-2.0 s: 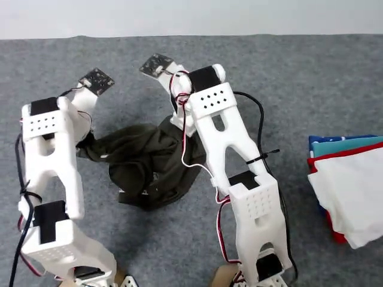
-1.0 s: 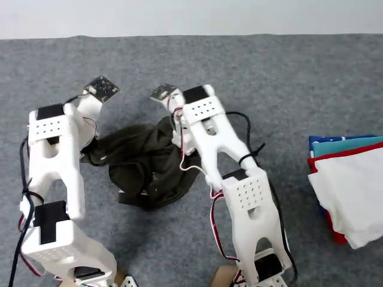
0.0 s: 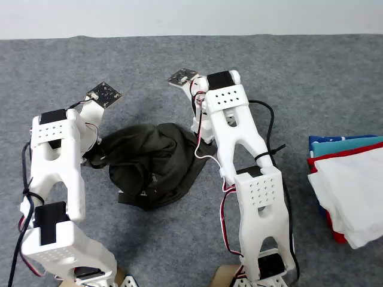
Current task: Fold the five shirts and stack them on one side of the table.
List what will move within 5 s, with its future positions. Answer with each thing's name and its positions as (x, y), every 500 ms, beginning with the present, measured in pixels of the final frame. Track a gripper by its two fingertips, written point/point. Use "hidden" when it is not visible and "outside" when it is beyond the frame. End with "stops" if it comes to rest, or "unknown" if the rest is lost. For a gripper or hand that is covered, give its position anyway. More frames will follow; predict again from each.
dark olive T-shirt: (153, 162) (153, 162) (153, 162) (153, 162) (153, 161) (156, 145) (160, 118) (156, 116) (148, 141) (162, 143) (167, 150)
left gripper: (83, 157)/(87, 159) (83, 157)/(87, 159) (83, 157)/(87, 159) (83, 157)/(87, 159) (84, 154)/(88, 156) (81, 127)/(85, 129) (55, 79)/(59, 82) (16, 65)/(21, 66) (4, 80)/(10, 80) (40, 92)/(45, 93) (62, 108)/(67, 110)
right gripper: (203, 142)/(219, 134) (201, 147)/(215, 139) (199, 151)/(210, 145) (199, 153)/(206, 149) (202, 147)/(205, 145) (211, 116)/(215, 113) (239, 75)/(244, 72) (283, 68)/(288, 65) (301, 88)/(307, 85) (265, 112)/(270, 109) (246, 127)/(250, 124)

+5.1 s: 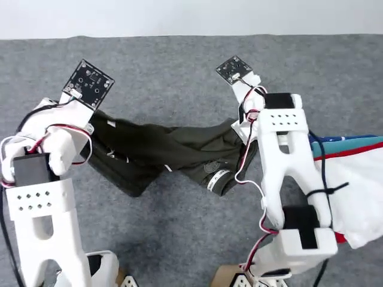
dark olive T-shirt: (167, 152) (168, 153) (169, 154) (172, 155) (171, 155) (171, 155) (171, 156) (171, 156) (171, 156) (172, 154) (168, 142)
left gripper: (66, 111)/(70, 113) (72, 117)/(76, 119) (76, 123)/(80, 125) (86, 123)/(90, 125) (87, 124)/(91, 126) (87, 125)/(92, 127) (88, 126)/(92, 128) (89, 128)/(93, 130) (90, 131)/(95, 133) (90, 131)/(95, 133) (74, 102)/(78, 103)
right gripper: (243, 130)/(247, 127) (245, 138)/(262, 126) (240, 129)/(259, 118) (211, 123)/(232, 109) (208, 124)/(228, 112) (209, 108)/(229, 96) (209, 109)/(229, 97) (207, 128)/(225, 117) (209, 142)/(223, 133) (213, 135)/(220, 130) (218, 109)/(222, 106)

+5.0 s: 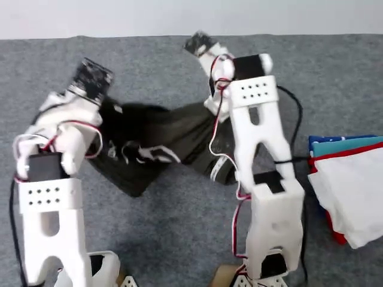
dark olive T-shirt: (168, 142) (154, 114) (152, 98) (172, 112) (190, 120) (189, 138) (183, 158) (190, 141) (194, 138) (194, 127) (195, 126)
left gripper: (74, 102)/(78, 103) (38, 48)/(44, 50) (17, 26)/(23, 29) (39, 60)/(45, 63) (11, 51)/(18, 51) (8, 76)/(15, 75) (12, 109)/(19, 108) (62, 79)/(66, 82) (85, 82)/(89, 84) (96, 54)/(100, 56) (104, 58)/(108, 60)
right gripper: (218, 109)/(222, 106) (247, 74)/(251, 70) (275, 53)/(280, 50) (312, 25)/(318, 23) (350, 63)/(357, 62) (359, 89)/(366, 88) (361, 112)/(368, 111) (286, 69)/(291, 66) (267, 62)/(271, 59) (263, 49)/(267, 47) (262, 57)/(266, 55)

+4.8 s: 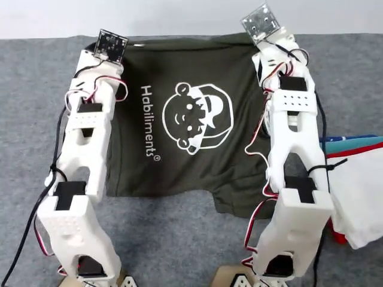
dark olive T-shirt: (194, 120) (197, 135) (199, 150) (200, 161) stops
left gripper: (99, 44)/(104, 45) (110, 80)/(114, 81) (113, 118)/(117, 121) (116, 146)/(118, 148) (117, 157)/(119, 159) (118, 163)/(120, 166) (119, 164)/(121, 167) (120, 165)/(121, 168) (121, 169)/(122, 172) (121, 170)/(123, 173) (120, 185)/(121, 188)
right gripper: (262, 47)/(266, 44) (262, 73)/(266, 71) (265, 110)/(269, 107) (269, 139)/(272, 136) (274, 151)/(277, 148) (275, 156)/(278, 153) (272, 161)/(275, 158) (269, 166)/(272, 163) (276, 167)/(279, 164) stops

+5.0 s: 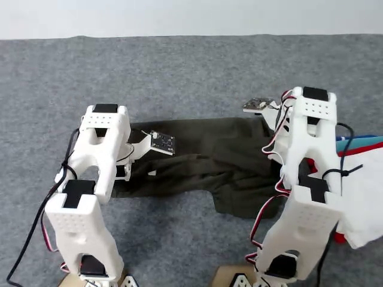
left gripper: (120, 185)/(121, 188) (120, 185)/(120, 188) (118, 195)/(119, 198) (110, 193)/(112, 196) (104, 175)/(107, 178) (102, 156)/(105, 159) (85, 150)/(94, 158) (92, 131)/(103, 141) (107, 127)/(114, 132) (109, 124)/(115, 125) (105, 112)/(116, 113)
right gripper: (275, 169)/(278, 166) (269, 172)/(272, 169) (274, 179)/(277, 176) (282, 182)/(285, 179) (284, 177)/(288, 174) (286, 168)/(289, 165) (284, 176)/(294, 170) (282, 182)/(298, 172) stops

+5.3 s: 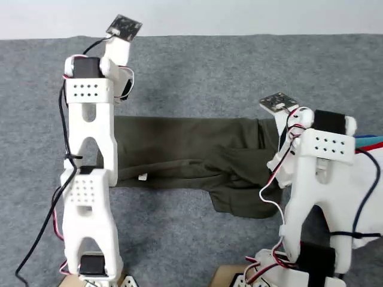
left gripper: (105, 105)/(121, 108) (129, 131)/(143, 135) (155, 149)/(165, 154) (183, 154)/(188, 158) (187, 173)/(191, 176) (196, 184)/(200, 187) (182, 166)/(186, 169) (183, 173)/(187, 177) (194, 163)/(198, 166) (215, 152)/(219, 156) (236, 152)/(240, 155)
right gripper: (276, 180)/(292, 169) (278, 178)/(296, 170) (289, 188)/(308, 182) (311, 213)/(333, 213) (312, 215)/(334, 215) (313, 212)/(335, 212) (315, 209)/(337, 208) (315, 207)/(337, 207) (330, 214)/(351, 217) (350, 229)/(370, 236) (347, 233)/(367, 242)

